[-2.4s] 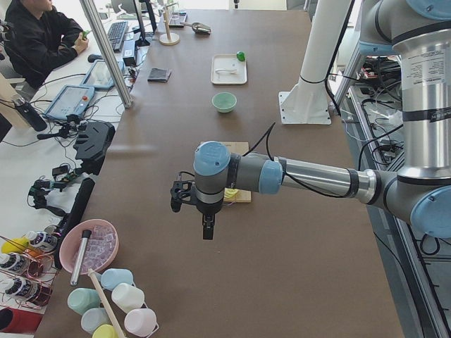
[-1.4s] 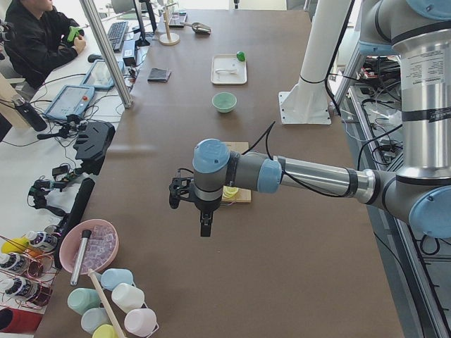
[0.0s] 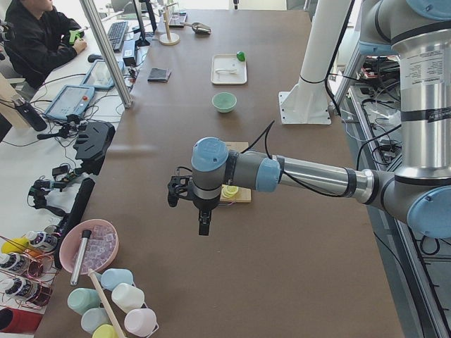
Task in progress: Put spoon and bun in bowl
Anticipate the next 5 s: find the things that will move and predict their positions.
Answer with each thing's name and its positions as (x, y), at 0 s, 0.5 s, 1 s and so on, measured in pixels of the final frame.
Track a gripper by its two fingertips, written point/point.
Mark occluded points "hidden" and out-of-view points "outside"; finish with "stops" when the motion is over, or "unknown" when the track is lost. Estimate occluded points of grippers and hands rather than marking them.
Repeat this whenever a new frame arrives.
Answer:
white spoon: (227, 70) (227, 70) (227, 70) (227, 70) (227, 70) (227, 70) (227, 70) (227, 70) (225, 68) (223, 64) (221, 64)
robot's left gripper: (204, 232)/(206, 207) (203, 230)/(205, 205) (190, 204)/(200, 183) (188, 182)/(198, 163) (192, 167)/(196, 148) (195, 160)/(200, 142) (196, 157)/(201, 139) (196, 157)/(202, 139) (196, 157)/(202, 139) (196, 156)/(202, 138) (202, 156)/(208, 140)
robot's right gripper: (235, 7)/(236, 1) (234, 6)/(235, 1) (224, 9)/(223, 4) (219, 23)/(216, 18) (216, 40)/(213, 34) (220, 58)/(220, 51) (223, 70)/(223, 62) (225, 73)/(225, 66) (224, 71)/(224, 68) (220, 66)/(220, 65) (217, 63)/(217, 62)

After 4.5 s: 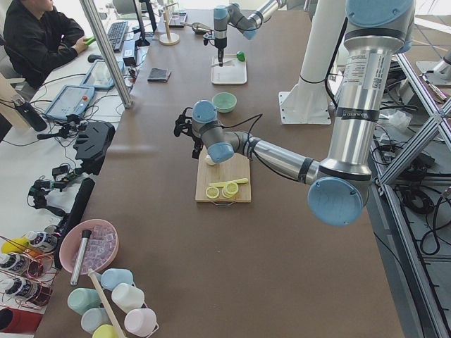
white spoon: (223, 64) (221, 64) (218, 63) (218, 64) (220, 66) (221, 75) (223, 85) (223, 94) (221, 99) (219, 103) (219, 103)
white bun: (210, 160) (210, 160) (210, 160) (209, 157) (206, 151) (202, 144) (198, 136) (195, 130) (194, 131) (194, 128) (197, 121)
robot's left gripper: (196, 156)/(202, 138) (202, 156)/(208, 140) (208, 160)/(214, 145) (210, 164)/(216, 151) (209, 155)/(210, 152) (200, 139)/(202, 137) (199, 131)/(199, 129) (198, 132)/(199, 130) (197, 132)/(197, 130) (197, 132)/(197, 130) (204, 114)/(204, 112)
robot's right gripper: (220, 66)/(220, 65) (217, 63)/(217, 62) (214, 63)/(214, 63) (213, 65)/(213, 64) (215, 67)/(216, 67) (221, 80)/(221, 79) (220, 92)/(220, 92) (216, 95)/(216, 94) (213, 96)/(213, 96) (211, 98)/(212, 96) (207, 82)/(208, 76)

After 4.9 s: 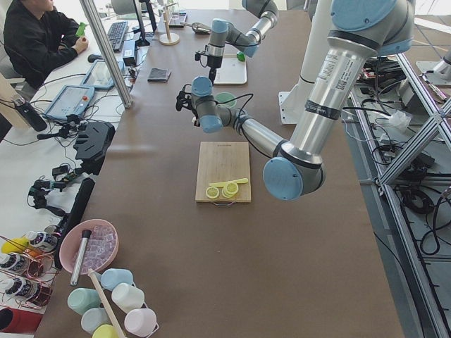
white bun: (197, 121) hidden hidden hidden (224, 106) hidden hidden hidden hidden (224, 106) (224, 106)
robot's left gripper: (202, 118)/(202, 116) (215, 100)/(216, 98) (223, 96)/(223, 94) (222, 100)/(224, 90) (223, 98)/(225, 83) (209, 103)/(215, 89) (193, 132)/(200, 119) (187, 161)/(192, 146) (175, 208)/(181, 188) (180, 238)/(186, 214) (186, 244)/(191, 220)
robot's right gripper: (207, 86)/(209, 81) (206, 61)/(207, 55) (207, 49)/(208, 43) (211, 47)/(210, 41) (206, 34)/(206, 28) (208, 20)/(208, 14) (218, 16)/(217, 9) (220, 11)/(219, 3) (222, 10)/(222, 3) (224, 8)/(224, 2) (227, 7)/(228, 2)

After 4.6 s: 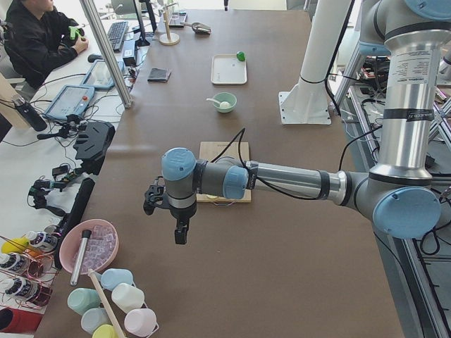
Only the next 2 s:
robot's left gripper: (183, 240)/(188, 216) (186, 245)/(191, 220) (187, 245)/(191, 221) (190, 235)/(194, 210) (191, 234)/(194, 209)

